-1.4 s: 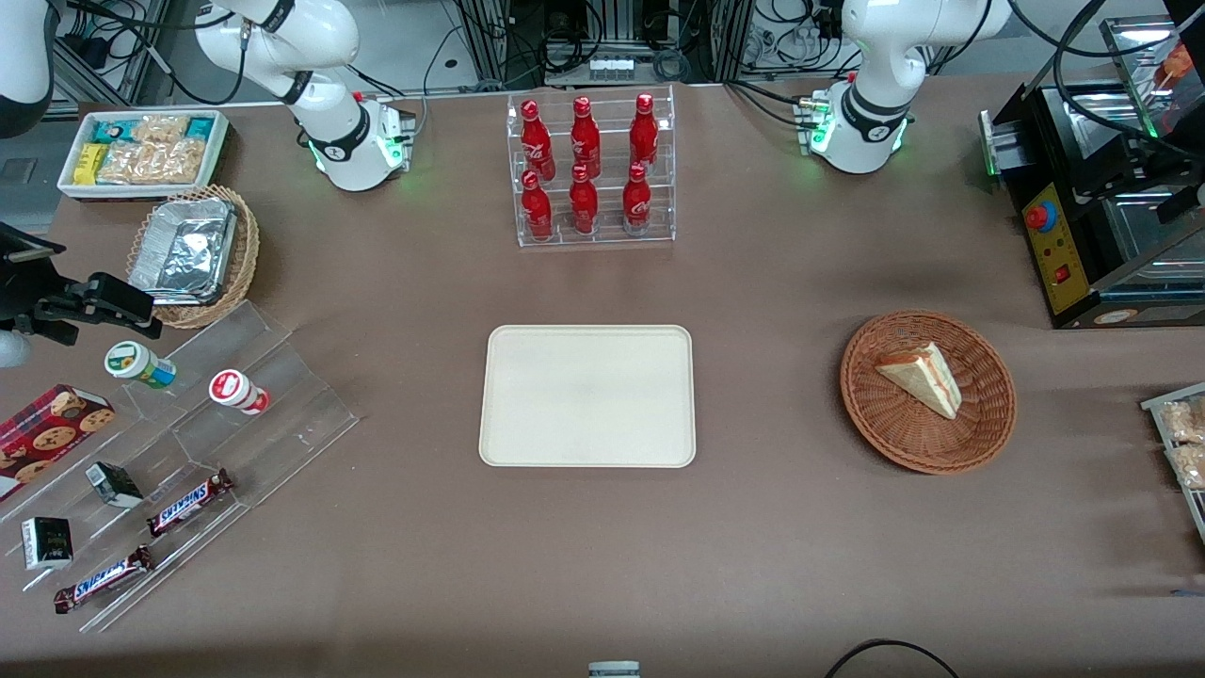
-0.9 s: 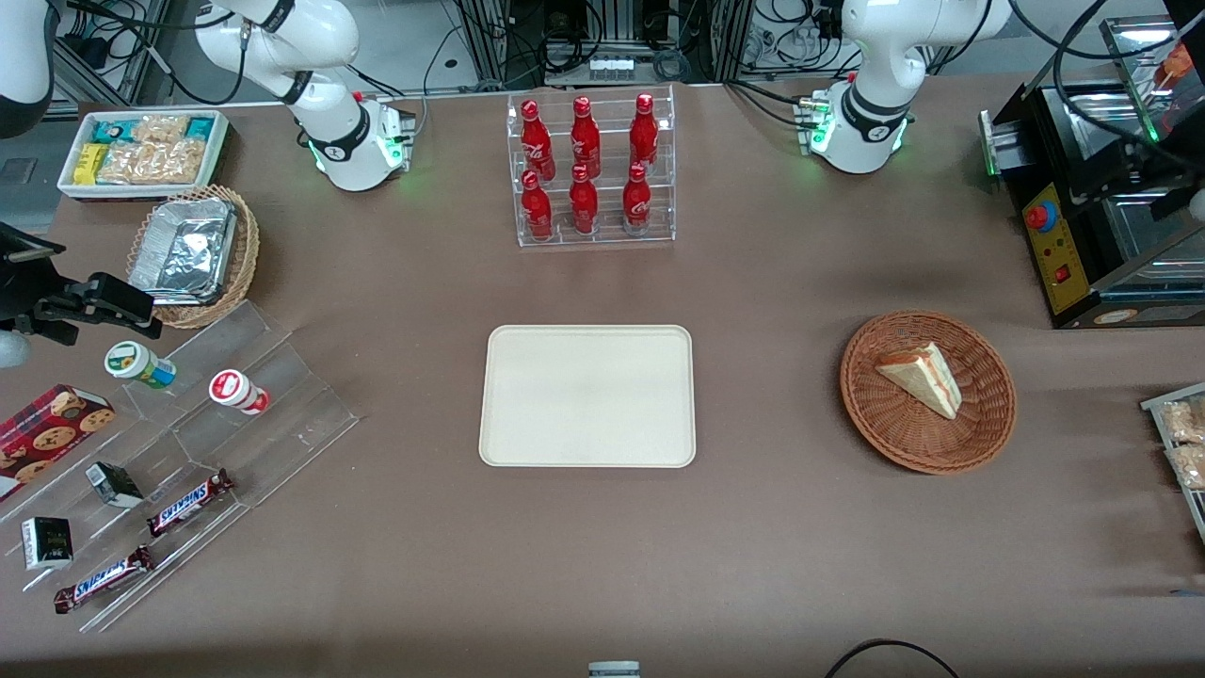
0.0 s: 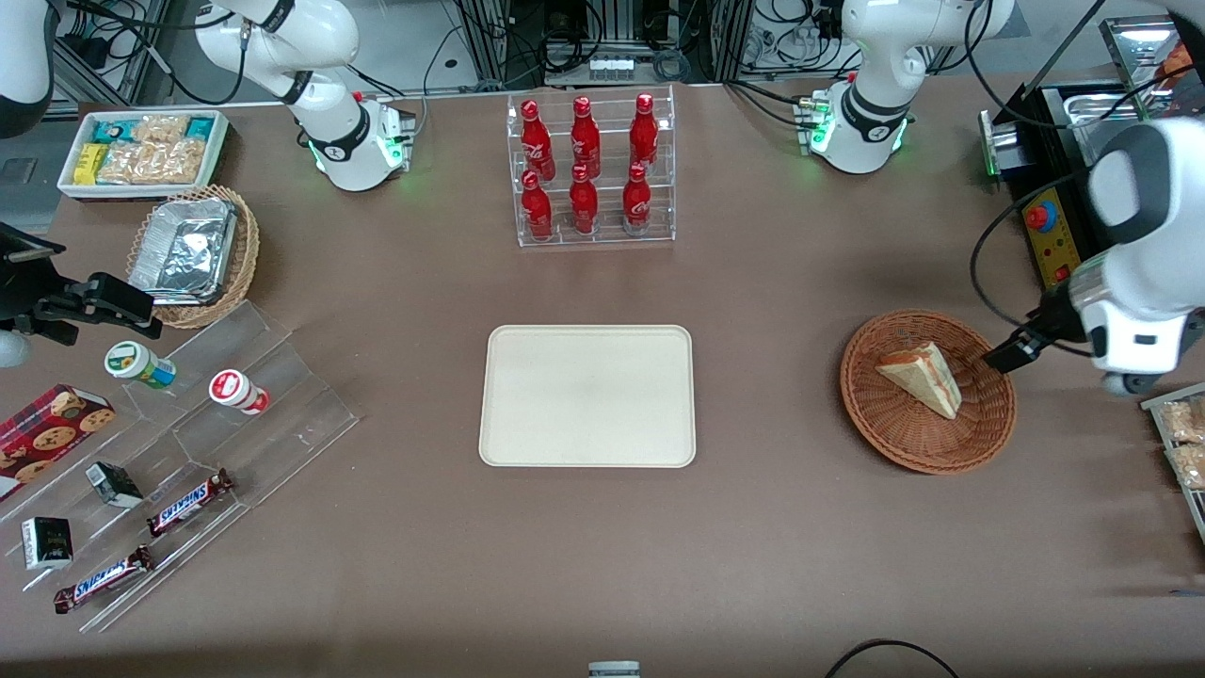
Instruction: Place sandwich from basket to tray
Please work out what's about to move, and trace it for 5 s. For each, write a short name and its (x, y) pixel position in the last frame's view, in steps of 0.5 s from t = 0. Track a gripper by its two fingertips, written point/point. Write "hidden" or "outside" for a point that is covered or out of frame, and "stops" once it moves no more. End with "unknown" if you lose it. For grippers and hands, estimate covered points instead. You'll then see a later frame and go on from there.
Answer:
triangular sandwich: (923, 377) (923, 377) (923, 377) (923, 377) (925, 372) (894, 371) (814, 379) (734, 388) (694, 387) (654, 386) (645, 385)
gripper: (990, 360)/(1031, 320) (949, 379)/(978, 338) (926, 387)/(953, 348) (912, 395)/(938, 358) (916, 380)/(927, 363) (919, 347)/(928, 338) (855, 333)/(867, 326) (718, 362)/(731, 358) (653, 372)/(661, 371) (644, 367)/(652, 367) (634, 370)/(662, 370)

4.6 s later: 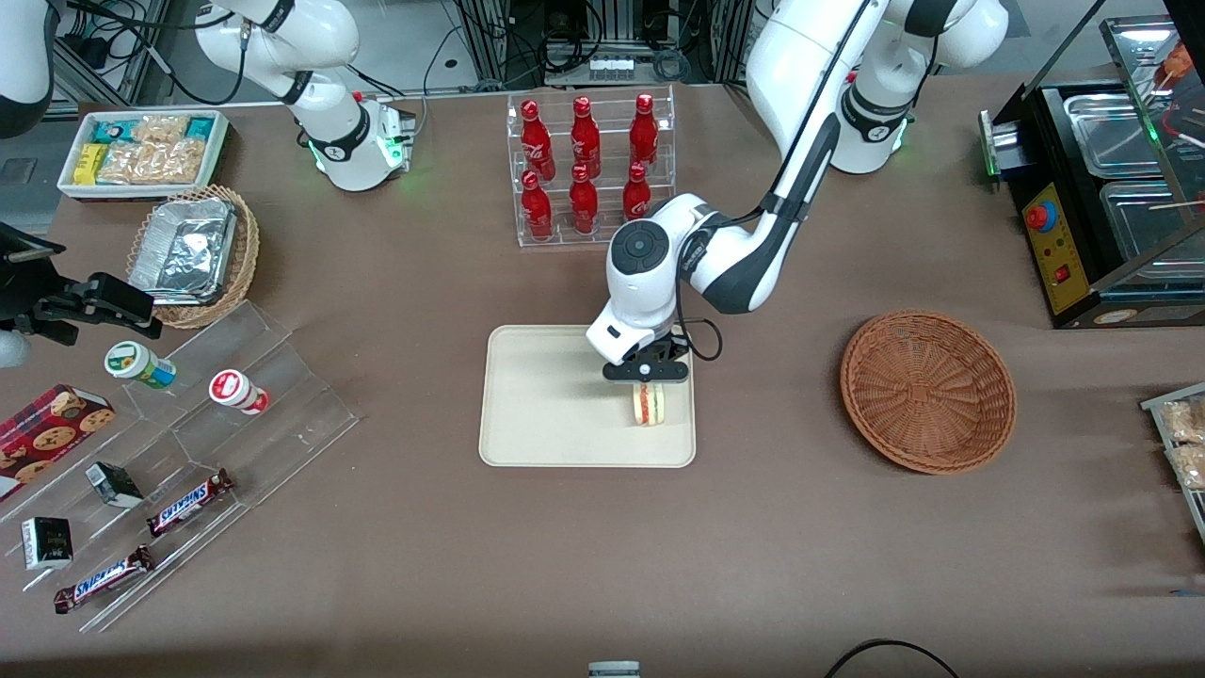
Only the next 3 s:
gripper: (644, 368)/(652, 367) (632, 370)/(664, 370) (627, 368)/(682, 364) (715, 337)/(781, 323) (852, 332)/(915, 302) (971, 314)/(1039, 286) (1022, 268)/(1095, 253)

